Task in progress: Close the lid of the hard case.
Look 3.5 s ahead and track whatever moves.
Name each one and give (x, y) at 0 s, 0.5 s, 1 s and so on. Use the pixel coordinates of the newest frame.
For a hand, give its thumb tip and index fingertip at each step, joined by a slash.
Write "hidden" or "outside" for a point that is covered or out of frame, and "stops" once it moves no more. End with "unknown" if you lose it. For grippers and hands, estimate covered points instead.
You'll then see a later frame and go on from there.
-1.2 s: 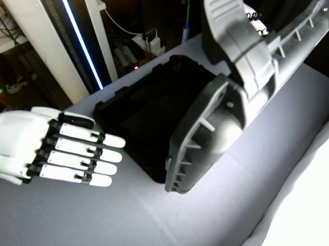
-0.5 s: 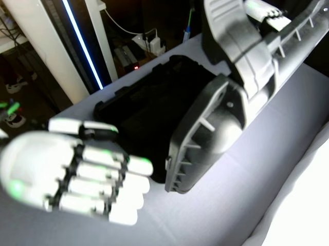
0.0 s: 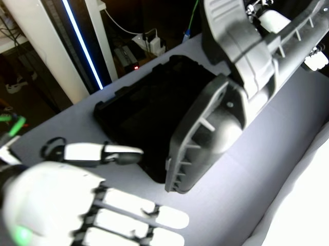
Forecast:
black hard case lid: (243, 95) (229, 90) (215, 85) (202, 88) (189, 96) (176, 103) (171, 108) (172, 110)
left robot hand: (143, 154)/(189, 220) (141, 144)/(188, 199) (139, 133)/(187, 177) (133, 129)/(178, 168) (123, 129)/(162, 167) (113, 130)/(147, 165) (103, 119)/(133, 148) (98, 108)/(125, 131)
right robot hand: (253, 50)/(306, 69) (248, 53)/(298, 69) (244, 55)/(289, 68) (236, 56)/(280, 67) (226, 55)/(272, 65) (216, 55)/(263, 64) (211, 48)/(262, 50) (210, 42)/(264, 37)

